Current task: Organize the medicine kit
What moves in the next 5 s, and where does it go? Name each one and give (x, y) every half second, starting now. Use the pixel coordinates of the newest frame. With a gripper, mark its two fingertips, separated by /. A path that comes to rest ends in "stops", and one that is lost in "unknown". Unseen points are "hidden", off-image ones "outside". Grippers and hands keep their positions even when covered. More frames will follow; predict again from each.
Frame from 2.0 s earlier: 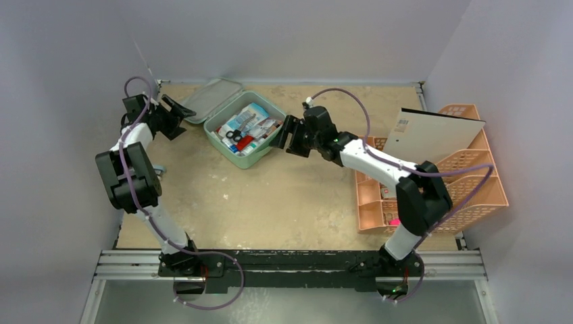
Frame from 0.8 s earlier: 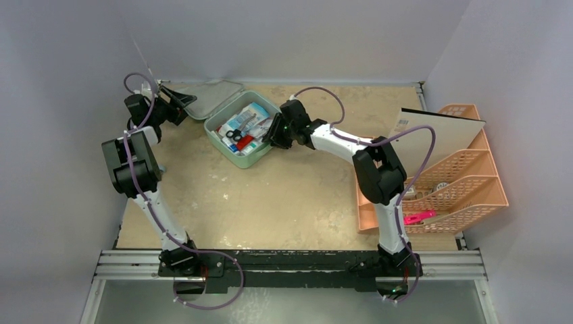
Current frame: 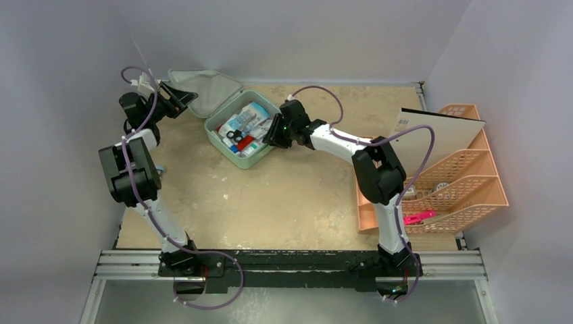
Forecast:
mint green medicine kit case: (234, 118) (236, 117) (239, 115) (244, 123) (247, 130) (248, 130) (248, 130) (248, 130) (257, 132) (274, 139) (279, 141)
robot's left gripper: (191, 101)/(197, 94) (191, 97)/(199, 92) (197, 92)/(207, 90) (206, 100)/(216, 100) (198, 110)/(210, 103) (204, 123)/(208, 120) (207, 128)/(208, 128) (206, 130)/(210, 128) (213, 134)/(214, 133) (249, 160)/(249, 160) (245, 155)/(253, 150)
robot's right gripper: (264, 141)/(271, 143) (264, 141)/(271, 143) (263, 142)/(272, 145) (270, 137)/(286, 141) (272, 141)/(289, 145) (273, 153)/(289, 155) (274, 157)/(289, 158) (274, 156)/(289, 157) (276, 155)/(292, 156) (290, 161)/(305, 162) (301, 155)/(318, 158)

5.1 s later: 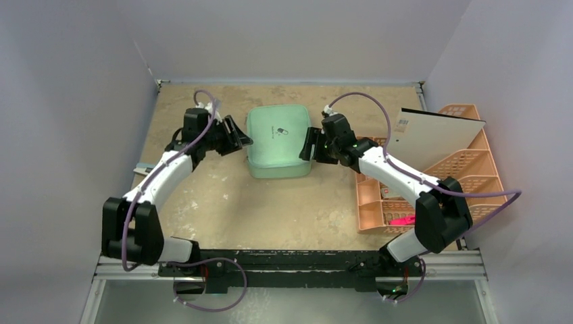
mint green medicine kit case: (279, 141) (279, 141) (279, 142) (276, 145) (274, 147) (272, 147) (271, 147) (270, 147) (270, 147) (268, 145) (264, 144)
robot's left gripper: (243, 146)/(252, 141) (246, 137)/(254, 134) (248, 133)/(254, 131) (249, 132)/(250, 131) (244, 149)/(245, 149) (245, 157)/(247, 157) (232, 135)/(235, 133) (226, 138)/(231, 135) (226, 128)/(233, 124) (225, 134)/(228, 133) (217, 143)/(222, 140)
robot's right gripper: (301, 155)/(318, 158) (300, 157)/(317, 159) (298, 167)/(314, 170) (295, 168)/(311, 172) (296, 163)/(313, 165) (295, 152)/(314, 152) (285, 159)/(303, 161) (260, 182)/(277, 187) (268, 172)/(284, 176) (275, 169)/(289, 169) (285, 161)/(298, 160)

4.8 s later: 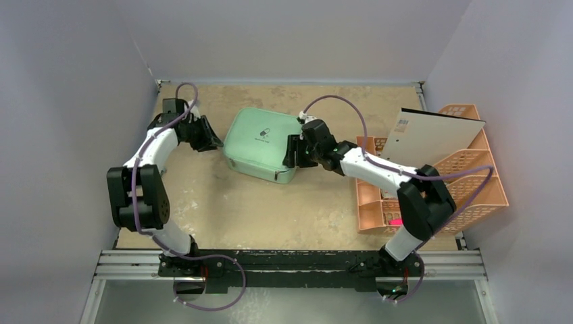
robot's left gripper: (218, 146)/(223, 144) (219, 139)/(225, 137) (221, 144)/(226, 142) (220, 145)/(226, 143) (217, 148)/(224, 145) (224, 165)/(232, 158) (234, 165)/(240, 158) stops
robot's right gripper: (283, 163)/(297, 162) (274, 176)/(287, 174) (269, 180)/(281, 178) (277, 178)/(281, 178) (276, 180)/(276, 180) (261, 185)/(261, 185) (256, 187)/(256, 187) (263, 185)/(264, 184) (266, 183)/(272, 182) (263, 185)/(276, 179) (259, 177)/(272, 168)

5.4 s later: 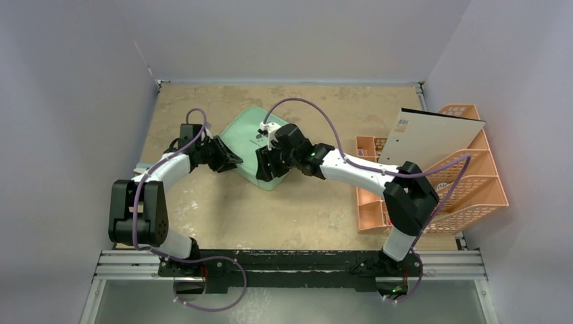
robot's right gripper: (257, 176)/(267, 170) (255, 177)/(264, 172) (258, 178)/(264, 174) (262, 175)/(262, 175) (268, 177)/(268, 177) (276, 178)/(276, 178) (284, 185)/(286, 183) (276, 192)/(286, 187) (255, 184)/(270, 184) (257, 185)/(271, 187) (254, 181)/(266, 183)

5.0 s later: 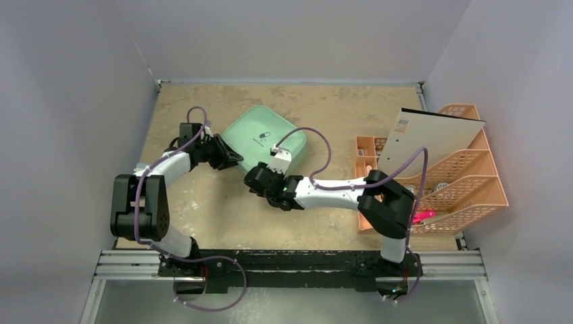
robot's left gripper: (238, 162)/(241, 159) (238, 161)/(241, 158) (238, 161)/(241, 158) (238, 161)/(241, 158) (238, 161)/(241, 158) (237, 160)/(240, 157) (236, 158)/(239, 155) (236, 158)/(239, 156) (239, 161)/(242, 158) (234, 159)/(238, 155) (227, 168)/(235, 162)
robot's right gripper: (255, 181)/(266, 183) (260, 182)/(260, 182) (266, 183)/(266, 183) (274, 183)/(274, 183) (270, 182)/(273, 181) (263, 181)/(273, 178) (264, 179)/(270, 178) (265, 180)/(265, 180) (273, 181)/(273, 181) (267, 181)/(267, 181) (249, 182)/(249, 182)

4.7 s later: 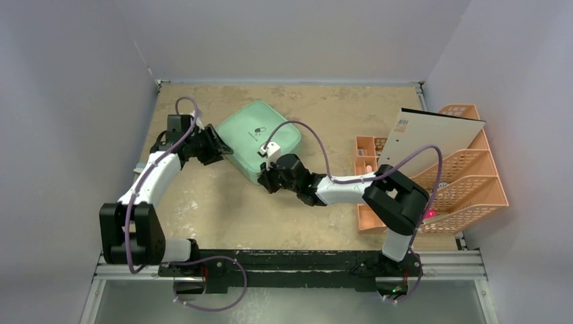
robot's left gripper: (224, 156)/(232, 151) (233, 175)/(240, 169) (236, 173)/(237, 172) (239, 175)/(240, 174) (239, 174)/(240, 173) stops
robot's right gripper: (258, 179)/(258, 179) (242, 184)/(242, 184) (244, 184)/(244, 184) (255, 184)/(256, 184) (262, 187)/(265, 185) (245, 188)/(258, 183) (242, 188)/(256, 183) (248, 182)/(256, 180) (249, 179)/(249, 179) (266, 175)/(266, 175) (257, 180)/(263, 178)

